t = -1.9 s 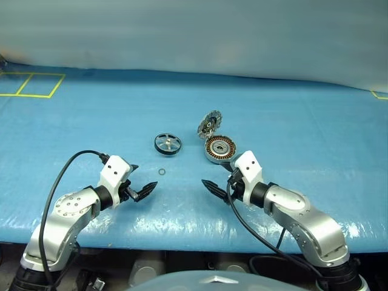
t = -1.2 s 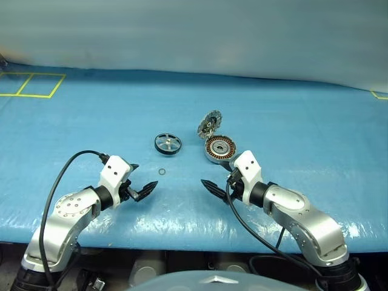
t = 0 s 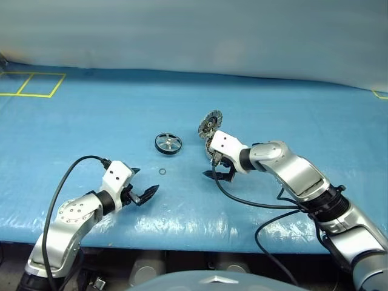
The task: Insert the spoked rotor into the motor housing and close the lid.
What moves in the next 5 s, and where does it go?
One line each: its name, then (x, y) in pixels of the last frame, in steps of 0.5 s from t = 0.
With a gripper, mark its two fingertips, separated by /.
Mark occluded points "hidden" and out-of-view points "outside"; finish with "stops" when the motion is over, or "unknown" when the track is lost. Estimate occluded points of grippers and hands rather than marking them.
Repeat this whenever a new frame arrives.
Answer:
motor housing with copper coils: (220, 149) (220, 149) (220, 149) (212, 154) (193, 172) (186, 178) stops
round silver motor lid: (210, 124) (210, 124) (210, 124) (202, 130) (184, 146) (179, 152) (175, 151) stops
left gripper: (141, 169)/(159, 185) (141, 170)/(160, 185) (144, 170)/(162, 185) (142, 173)/(162, 188) (141, 176)/(161, 190) (141, 176)/(161, 191) (142, 176)/(161, 191) (138, 170)/(157, 186) (142, 169)/(159, 187) (147, 161)/(162, 179) (152, 159)/(164, 174)
right gripper: (202, 173)/(213, 152) (209, 166)/(220, 145) (214, 167)/(222, 145) (206, 166)/(213, 153) (187, 185)/(195, 171) (177, 192)/(187, 176) (171, 189)/(185, 168) (185, 182)/(201, 161) (206, 167)/(225, 153) (210, 164)/(231, 152) (210, 163)/(231, 151)

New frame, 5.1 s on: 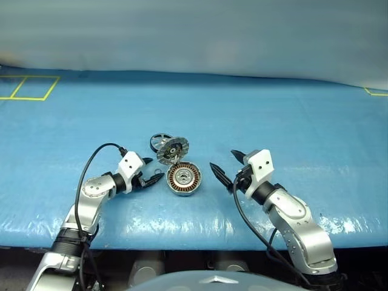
small metal washer: (158, 172) (149, 178) (164, 195) (179, 178) (187, 176) stops
left gripper: (153, 159)/(165, 173) (150, 174)/(154, 180) (167, 191)/(170, 198) (181, 173)/(185, 181) (189, 173)/(193, 179) (188, 173)/(192, 180) (187, 170)/(196, 185) (178, 173)/(186, 185) (166, 175)/(170, 181) (158, 181)/(159, 182) (161, 184)/(162, 185)
right gripper: (210, 162)/(230, 150) (210, 162)/(231, 151) (207, 180)/(225, 163) (202, 202)/(217, 181) (202, 198)/(217, 178) (202, 199)/(218, 180) (202, 198)/(217, 180) (199, 191)/(211, 175) (194, 179)/(202, 169) (186, 172)/(188, 170) (181, 175)/(182, 173)

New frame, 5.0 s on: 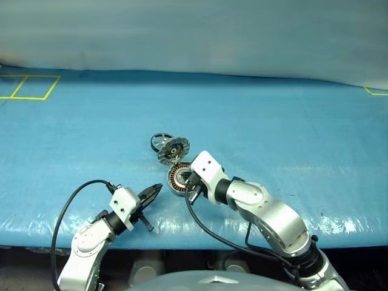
left gripper: (161, 184)/(162, 185) (162, 186)/(164, 187) (164, 187)/(165, 188) (164, 187)/(166, 188) (164, 187)/(166, 188) (164, 187)/(166, 188) (164, 187)/(166, 188) (157, 186)/(158, 188) (144, 185)/(146, 186) (130, 167)/(132, 169) (138, 144)/(141, 151)
right gripper: (181, 175)/(182, 173) (183, 177)/(185, 175) (181, 177)/(183, 175) (179, 176)/(181, 174) (180, 176)/(182, 175) (179, 177)/(181, 175) (177, 177)/(179, 175) (180, 176)/(182, 174) (184, 177)/(185, 175) (198, 189)/(199, 186) (203, 185)/(205, 183)

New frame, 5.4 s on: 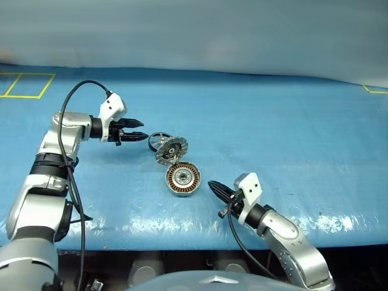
spoked rotor: (162, 143) (162, 143) (162, 143) (161, 143) (158, 142) (138, 155) (127, 172) (149, 172) (171, 172) (182, 172) (182, 173)
left gripper: (144, 125)/(149, 136) (157, 126)/(160, 138) (158, 135)/(158, 148) (156, 137)/(158, 150) (155, 138)/(157, 148) (135, 149)/(135, 159) (124, 164)/(124, 175) (146, 165)/(145, 176) (167, 165)/(167, 176) (179, 166)/(179, 177) (179, 167)/(179, 179)

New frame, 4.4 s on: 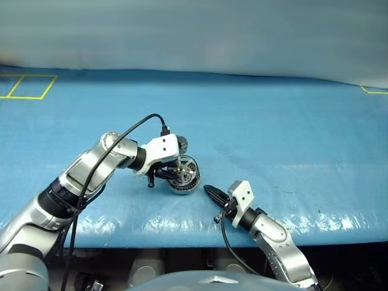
round silver motor lid: (173, 149) (173, 149) (173, 149) (173, 149) (173, 149) (173, 149) (173, 149) (173, 149) (179, 158) (183, 171) (184, 173)
left gripper: (179, 165)/(179, 177) (179, 167)/(179, 178) (182, 168)/(182, 181) (186, 170)/(187, 185) (190, 172)/(191, 189) (177, 122)/(178, 128) (164, 113)/(166, 116) (172, 134)/(173, 136) (182, 149)/(183, 151) (182, 168)/(183, 170) (180, 166)/(181, 169)
right gripper: (203, 187)/(204, 185) (202, 187)/(203, 185) (202, 187)/(204, 185) (204, 186)/(205, 185) (205, 186)/(206, 184) (207, 186)/(208, 184) (207, 186)/(208, 185) (204, 186)/(206, 184) (207, 186)/(208, 184) (209, 184)/(211, 182) (217, 174)/(218, 173)

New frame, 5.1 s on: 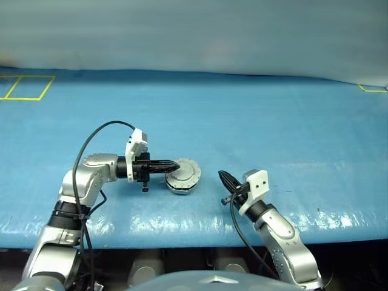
left gripper: (179, 165)/(180, 167) (163, 172)/(165, 173) (163, 181)/(165, 182) (166, 186)/(168, 187) (164, 188)/(166, 190) (163, 190)/(165, 191) (163, 191)/(165, 192) (165, 191)/(167, 193) stops
right gripper: (218, 172)/(220, 170) (202, 164)/(217, 154) (184, 170)/(203, 152) (174, 181)/(190, 162) (171, 180)/(186, 163) (170, 181)/(184, 164) (170, 182)/(182, 164) (169, 182)/(179, 163) (170, 180)/(179, 161) stops

